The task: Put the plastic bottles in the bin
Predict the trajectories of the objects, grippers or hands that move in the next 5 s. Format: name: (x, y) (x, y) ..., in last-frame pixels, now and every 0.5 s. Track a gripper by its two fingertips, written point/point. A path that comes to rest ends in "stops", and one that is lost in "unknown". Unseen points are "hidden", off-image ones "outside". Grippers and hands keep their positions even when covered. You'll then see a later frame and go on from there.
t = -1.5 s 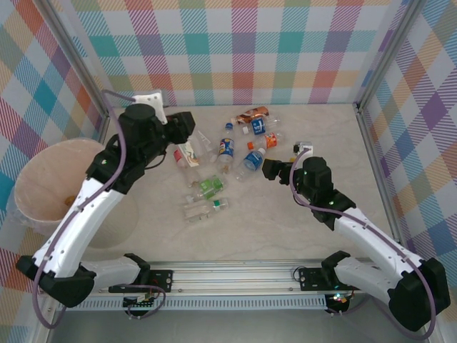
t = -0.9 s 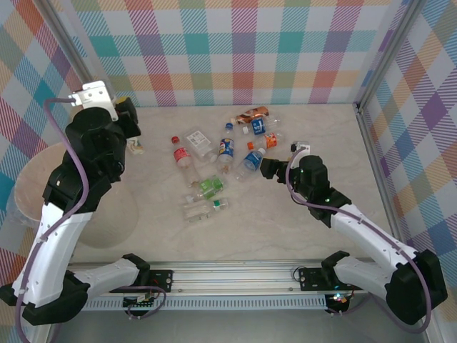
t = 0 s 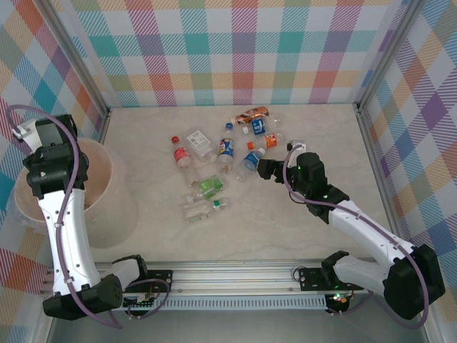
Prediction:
clear bottle with green neck band: (204, 209) (204, 209) (204, 209) (204, 209) (204, 209) (204, 209) (204, 209) (205, 212) (206, 214) (207, 216) (205, 186)
robot's left gripper: (35, 162)/(48, 153) (35, 188)/(55, 175) (53, 179)/(78, 159) (95, 144)/(124, 128) (176, 141)/(204, 149) (197, 187)/(221, 200) (192, 199)/(214, 213) (200, 207)/(220, 221) (197, 212)/(214, 223) (200, 213)/(213, 220) (214, 199)/(226, 205)
robot's right gripper: (261, 160)/(283, 160) (263, 162)/(285, 161) (269, 163)/(292, 164) (271, 167)/(294, 168) (275, 166)/(298, 168) (280, 167)/(304, 170) (281, 167)/(305, 171) (280, 168)/(305, 172) (280, 169)/(304, 172) (274, 169)/(298, 168) (258, 178)/(278, 169)

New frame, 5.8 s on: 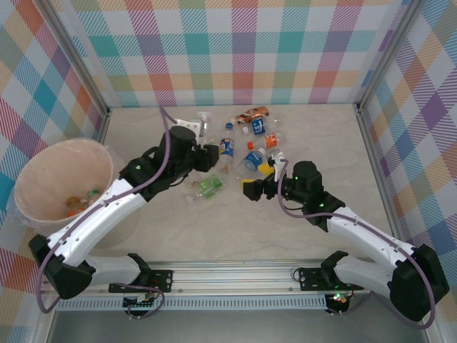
clear bottle with green neck band: (202, 137) (141, 122) (85, 127) hidden hidden hidden hidden hidden hidden (82, 199) (82, 199)
robot's left gripper: (198, 146)/(213, 148) (137, 128)/(156, 126) (74, 137)/(96, 130) (53, 158)/(73, 148) (37, 181)/(54, 168) (37, 192)/(62, 171) (55, 183)/(84, 162) (90, 162)/(121, 146) (147, 144)/(176, 139) (183, 144)/(211, 148) (192, 151)/(219, 157)
robot's right gripper: (241, 181)/(258, 168) (238, 181)/(255, 168) (236, 180)/(253, 168) (234, 179)/(250, 166) (233, 181)/(250, 167) (233, 181)/(250, 167) (242, 169)/(262, 161) (251, 167)/(275, 165) (255, 169)/(278, 171) (258, 168)/(282, 170) (263, 169)/(287, 172)

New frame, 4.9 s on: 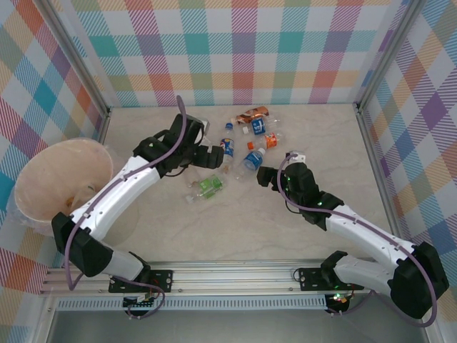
bottle with green label: (206, 189) (206, 189) (206, 189) (207, 190) (208, 191) (211, 187) (214, 184) (204, 159) (168, 129) (113, 115) hidden
cola bottle with red cap and label: (184, 161) (184, 161) (184, 161) (180, 163) (173, 164) (169, 165) stops
robot's left gripper: (191, 149)/(218, 155) (199, 161)/(224, 167) (206, 165)/(229, 170) (203, 181)/(225, 189) (208, 180)/(222, 189) (210, 180)/(221, 186) (213, 172)/(225, 176) (199, 148)/(211, 148) (155, 116)/(169, 113) (92, 109)/(109, 104) (55, 131)/(73, 122)
robot's right gripper: (263, 169)/(286, 172) (263, 169)/(287, 172) (266, 171)/(290, 174) (269, 172)/(293, 175) (269, 173)/(293, 176) (269, 173)/(293, 176) (267, 172)/(291, 175) (252, 179)/(273, 174) (251, 177)/(272, 171) stops

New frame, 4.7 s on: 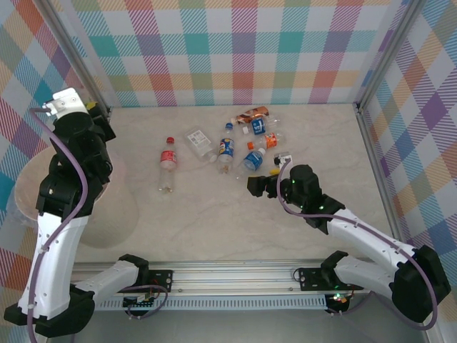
bottle with green label: (89, 114) hidden (96, 179) (95, 191) hidden hidden hidden hidden (90, 196) hidden hidden
cola bottle with red cap and label: (168, 165) (165, 165) (166, 165) (166, 165) (165, 165) (165, 165) (166, 165) (167, 165) (167, 163) (167, 155) (166, 147)
robot's left gripper: (70, 114)/(88, 107) (51, 143)/(68, 133) (65, 156)/(93, 138) (81, 148)/(109, 130) (127, 131)/(158, 122) (164, 133)/(194, 131) (169, 147)/(196, 148) (154, 154)/(177, 153) (163, 163)/(180, 163) (164, 160)/(177, 159) (161, 141)/(174, 140)
robot's right gripper: (249, 177)/(269, 172) (247, 177)/(268, 171) (247, 176)/(268, 170) (247, 176)/(268, 170) (248, 175)/(269, 170) (256, 171)/(278, 168) (259, 172)/(282, 169) (262, 172)/(285, 170) (263, 173)/(286, 171) (256, 180)/(277, 173) (243, 190)/(260, 176)

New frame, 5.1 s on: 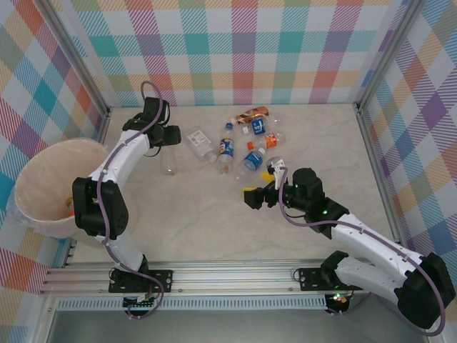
cola bottle with red cap and label: (166, 145) (130, 131) (93, 117) (62, 123) (39, 159) hidden (51, 199) stops
robot's left gripper: (162, 139)/(175, 137) (156, 117)/(170, 114) (93, 96)/(111, 89) (36, 120)/(55, 109) (13, 177)/(28, 164) (3, 201)/(24, 174) (14, 194)/(35, 162) (84, 162)/(101, 136) (140, 154)/(156, 137) (148, 153)/(166, 137) (168, 146)/(188, 134)
robot's right gripper: (242, 190)/(259, 176) (241, 189)/(258, 176) (238, 179)/(256, 165) (238, 179)/(257, 165) (239, 179)/(258, 166) (240, 180)/(259, 166) (245, 175)/(266, 166) (262, 165)/(285, 171) (253, 166)/(275, 176) (242, 163)/(262, 173) (243, 167)/(259, 174)

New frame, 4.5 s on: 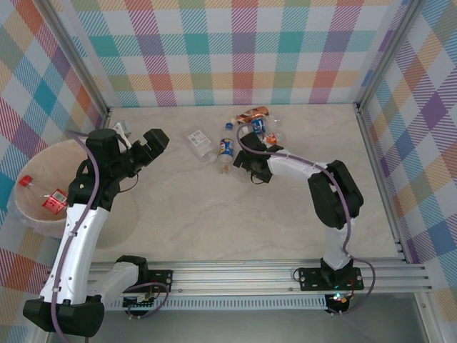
water bottle with light blue label and white cap: (250, 164) (256, 168) (261, 172) (262, 158) (257, 157) (254, 156) (238, 153) (218, 149) (199, 146) (161, 142) (106, 137)
robot's left gripper: (148, 152)/(166, 137) (168, 146)/(188, 134) (180, 145)/(202, 135) (204, 144)/(225, 136) (245, 152)/(264, 148) (249, 153)/(265, 148) (249, 153)/(262, 150) (230, 149)/(244, 146) (196, 137)/(212, 132) (151, 132)/(170, 128) (90, 124)/(115, 117)
robot's right gripper: (242, 163)/(262, 173) (243, 167)/(260, 174) (253, 176)/(265, 180) (255, 165)/(267, 165) (246, 169)/(257, 165) (245, 170)/(255, 165) (241, 172)/(254, 165) (241, 183)/(257, 167) (248, 171)/(269, 159) (261, 162)/(286, 158) (263, 160)/(289, 158)

